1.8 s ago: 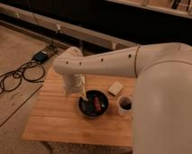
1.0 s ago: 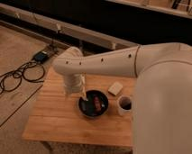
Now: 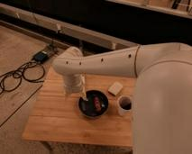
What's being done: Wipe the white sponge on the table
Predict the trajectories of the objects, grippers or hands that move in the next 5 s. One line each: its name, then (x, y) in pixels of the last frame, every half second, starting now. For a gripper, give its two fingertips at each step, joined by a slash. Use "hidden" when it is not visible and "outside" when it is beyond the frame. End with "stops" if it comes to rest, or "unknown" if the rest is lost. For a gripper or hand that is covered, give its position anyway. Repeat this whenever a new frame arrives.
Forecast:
robot's right gripper: (67, 101)/(86, 99) (67, 101)/(86, 99) (74, 99)/(92, 96) (89, 95)/(104, 89) (100, 92)/(114, 85) (107, 93)/(120, 86) (109, 96)/(122, 89) (109, 98)/(122, 90) (109, 97)/(121, 89) (111, 95)/(118, 90) (115, 92)/(115, 92)

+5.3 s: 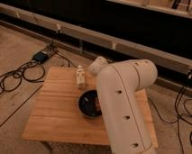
robot's right gripper: (115, 93)/(116, 92) (119, 91)/(120, 90) (121, 89)/(122, 89) (115, 88)/(116, 88) (105, 89)/(106, 89) (106, 95)/(107, 95) (118, 98)/(120, 97) (129, 95)/(130, 95) (131, 90)/(132, 90) (123, 86)/(124, 86) (113, 86)/(113, 86)

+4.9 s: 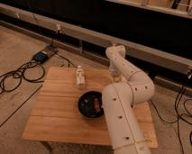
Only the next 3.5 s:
white sponge: (117, 83) hidden hidden (119, 95) hidden hidden hidden (113, 90)
robot's right gripper: (115, 86)/(116, 86) (105, 88)/(106, 88) (108, 94)/(109, 94) (121, 97)/(122, 97) (129, 95)/(130, 95) (124, 91)/(126, 91) (113, 88)/(122, 87) (105, 89)/(122, 86)

